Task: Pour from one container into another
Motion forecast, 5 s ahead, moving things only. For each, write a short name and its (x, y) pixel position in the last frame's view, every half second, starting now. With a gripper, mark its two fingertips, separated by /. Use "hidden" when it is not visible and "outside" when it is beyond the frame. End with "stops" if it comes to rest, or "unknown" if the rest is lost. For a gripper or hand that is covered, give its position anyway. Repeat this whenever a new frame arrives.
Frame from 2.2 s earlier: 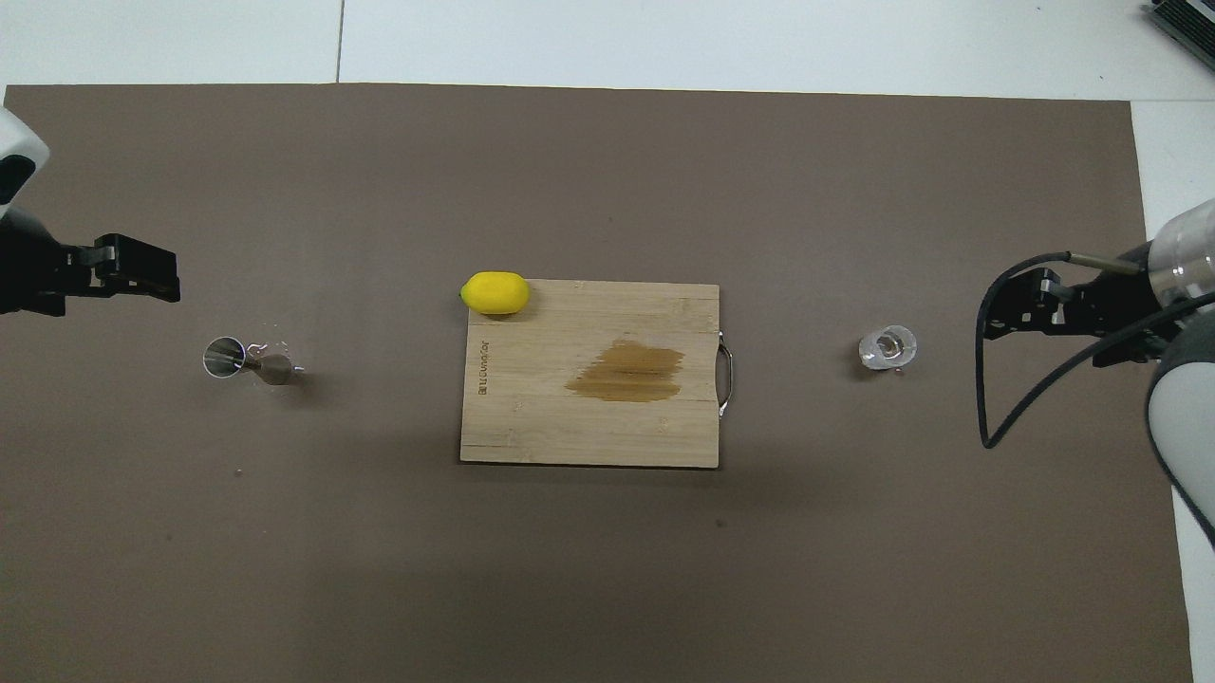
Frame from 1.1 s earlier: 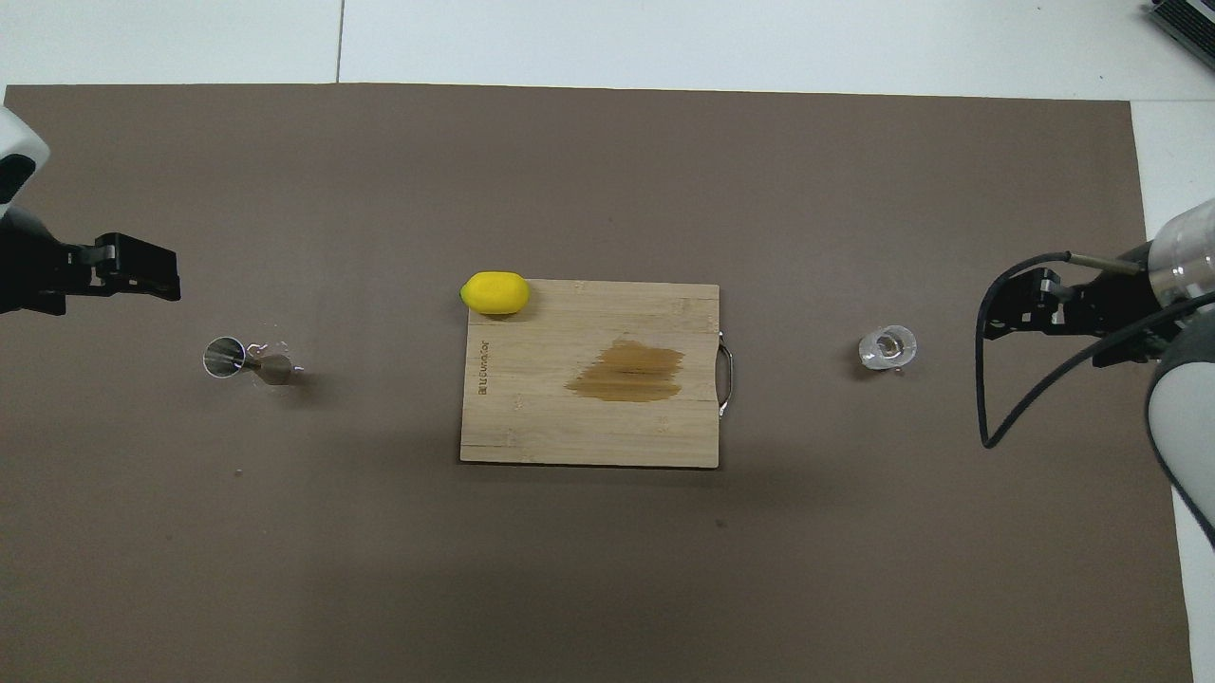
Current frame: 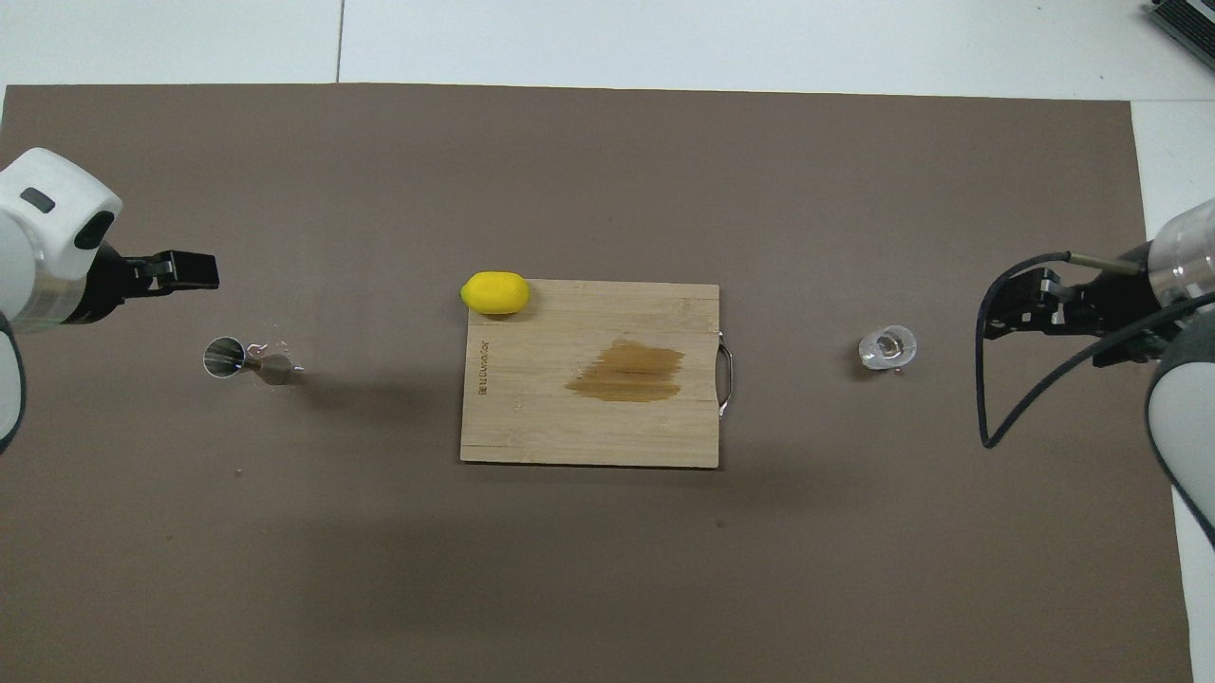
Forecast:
robot's left gripper: (207, 275)/(120, 289) (207, 288)/(126, 304) (237, 321)/(154, 333) (254, 301)/(180, 313) (219, 276)/(155, 268) (204, 301)/(170, 255) (156, 312)/(143, 256) (158, 327)/(161, 270) (195, 364)/(210, 310) (213, 376)/(232, 324) (207, 393)/(230, 334)

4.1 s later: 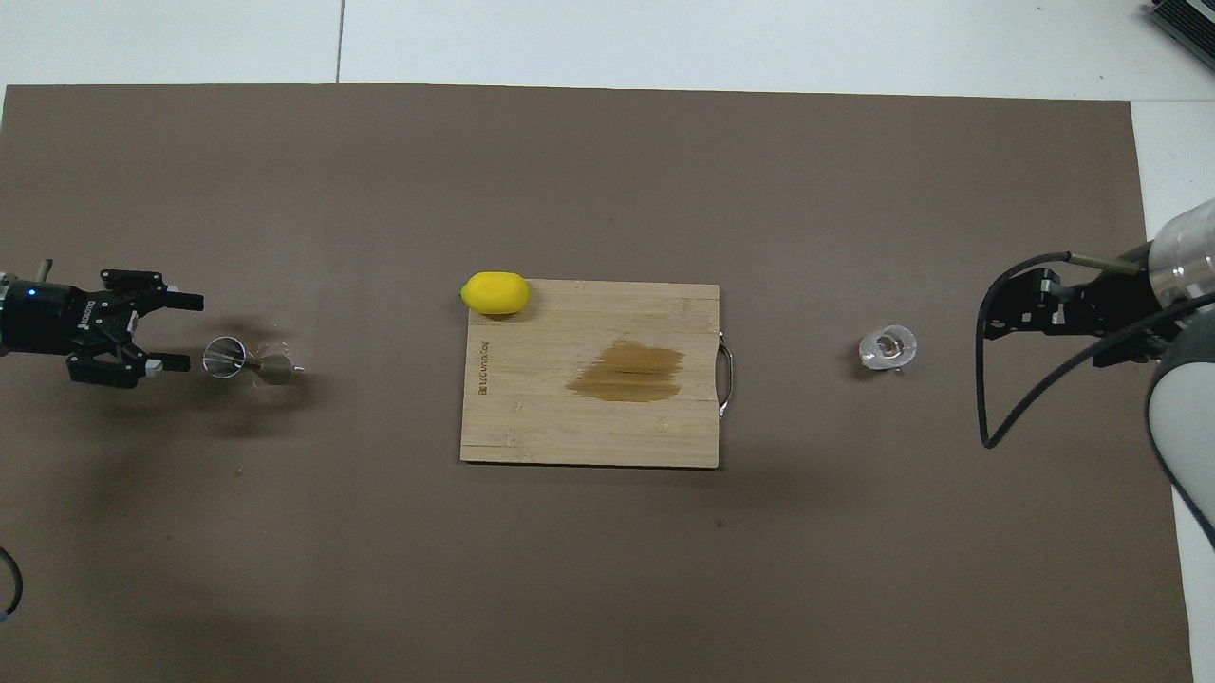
steel jigger: (230, 357) (230, 357) (230, 357) (230, 357) (230, 357) (230, 357) (230, 357) (230, 357) (230, 358) (271, 343) (314, 327)
robot's left gripper: (200, 367)/(216, 312) (211, 375)/(231, 321) (209, 395)/(232, 336) (226, 392)/(246, 328) (219, 397)/(236, 329) (217, 398)/(230, 327) (220, 393)/(233, 327) (227, 385)/(236, 333) (231, 378)/(238, 340) (246, 371)/(254, 334) (313, 347)/(322, 308)

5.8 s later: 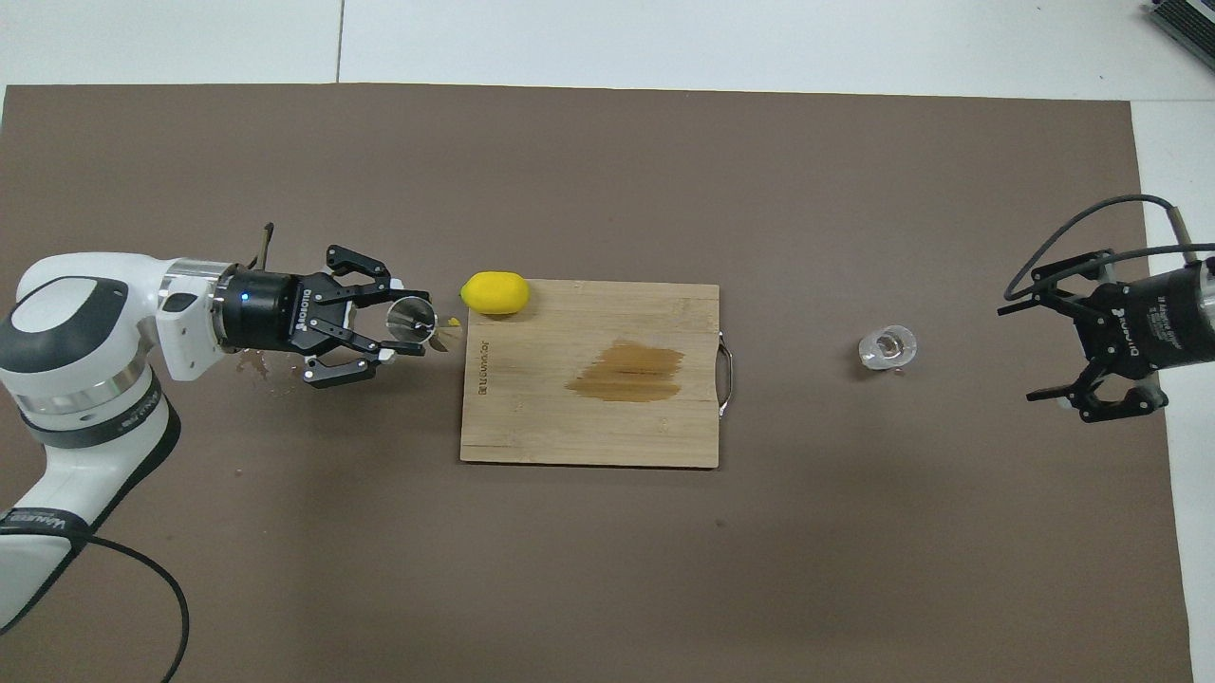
steel jigger: (414, 323) (502, 335) (609, 352) (637, 368) (631, 380) (627, 381) (627, 381) (628, 380) (628, 379) (622, 375) (619, 374)
small clear glass: (887, 349) (887, 349) (887, 349) (887, 349) (887, 349) (887, 349) (846, 342) (802, 335) (765, 328) (739, 331) (711, 336)
robot's left gripper: (405, 343)/(412, 299) (535, 353)/(536, 309) (631, 373)/(625, 331) (651, 388)/(642, 346) (643, 393)/(634, 353) (635, 399)/(626, 360) (636, 394)/(625, 356) (637, 389)/(625, 352) (642, 391)/(631, 354) (640, 393)/(629, 355) (609, 401)/(587, 336)
robot's right gripper: (1035, 389)/(1006, 312) (995, 378)/(982, 309) (952, 366)/(951, 302) (925, 374)/(926, 313) (894, 372)/(895, 314) (885, 366)/(886, 318) (870, 349)/(869, 314) (806, 344)/(801, 306) (764, 349)/(752, 310) (735, 355)/(720, 316) (715, 358)/(699, 319)

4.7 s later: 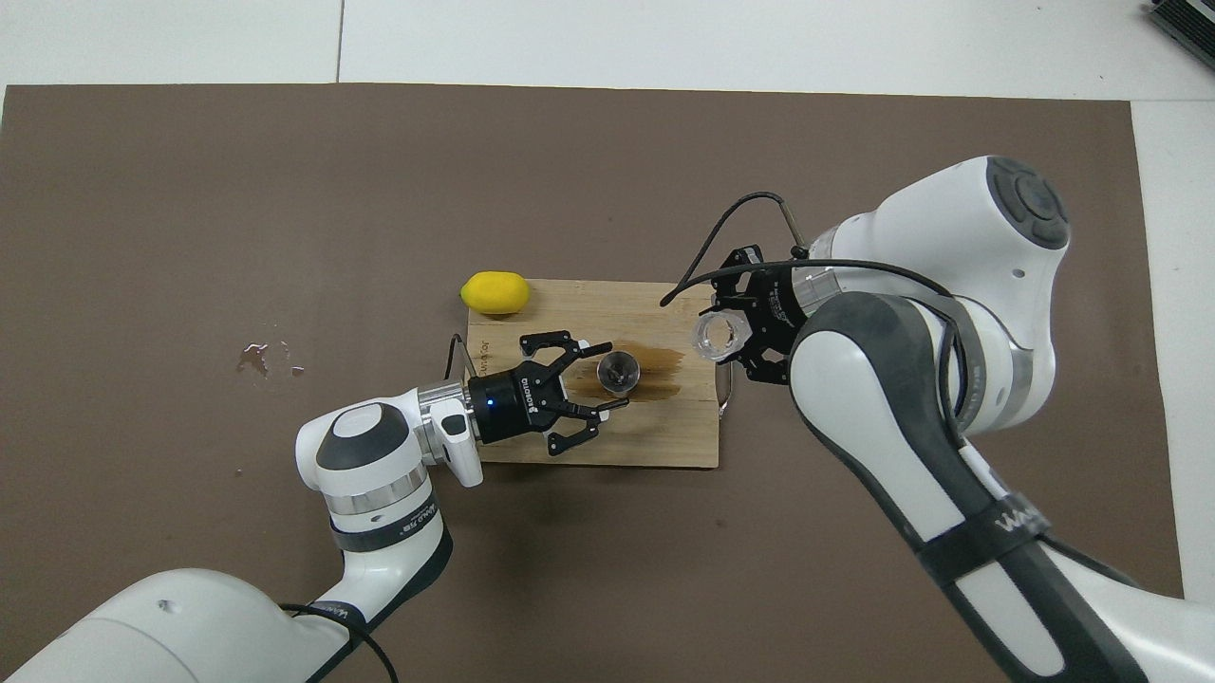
small clear glass: (720, 334) (703, 338) (668, 354) hidden hidden hidden hidden hidden (647, 362) (687, 344) (742, 325)
robot's left gripper: (629, 392)/(616, 348) (598, 397)/(577, 331) (548, 384)/(529, 316) (463, 387)/(449, 316) (324, 412)/(324, 335) (220, 407)/(237, 327) (158, 401)/(164, 315) (161, 385)/(139, 297) (223, 403)/(168, 335) (230, 411)/(154, 362) (214, 407)/(135, 362)
robot's right gripper: (726, 355)/(711, 317) (703, 363)/(686, 325) (688, 367)/(668, 331) (682, 366)/(659, 332) (685, 362)/(660, 329) (678, 365)/(651, 334) (676, 367)/(649, 336) (672, 370)/(645, 339) (664, 374)/(640, 340) (681, 364)/(664, 327) (758, 343)/(749, 305)

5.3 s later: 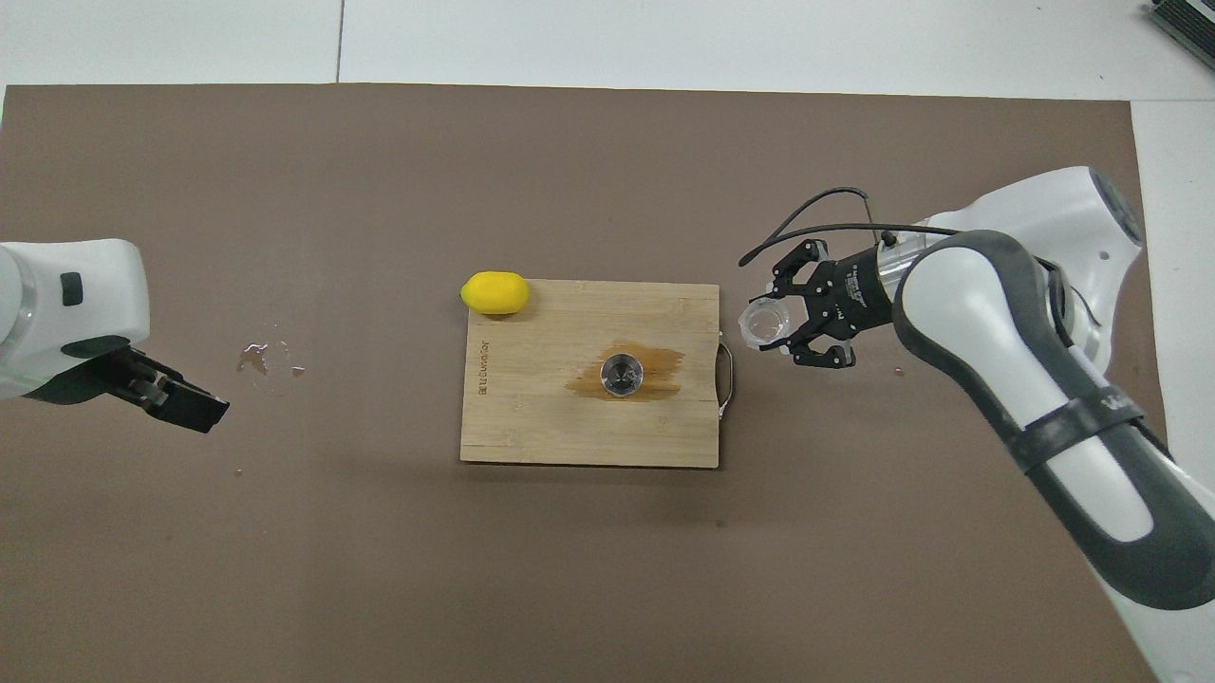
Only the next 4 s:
small clear glass: (765, 323) (858, 348) (887, 355) (900, 353) stops
robot's left gripper: (213, 407)/(134, 362) (213, 404)/(132, 362) (185, 372)/(93, 350) (188, 346)/(96, 324) (189, 338)/(98, 318) (184, 338)/(93, 318) (179, 337)/(87, 320) stops
robot's right gripper: (802, 347)/(795, 309) (874, 368)/(867, 333) (891, 372)/(884, 337) (918, 376)/(908, 314) (923, 390)/(880, 335) (947, 358)/(877, 332) (1072, 329)/(984, 309) (1171, 322)/(1063, 310) (1138, 335)/(1032, 327)

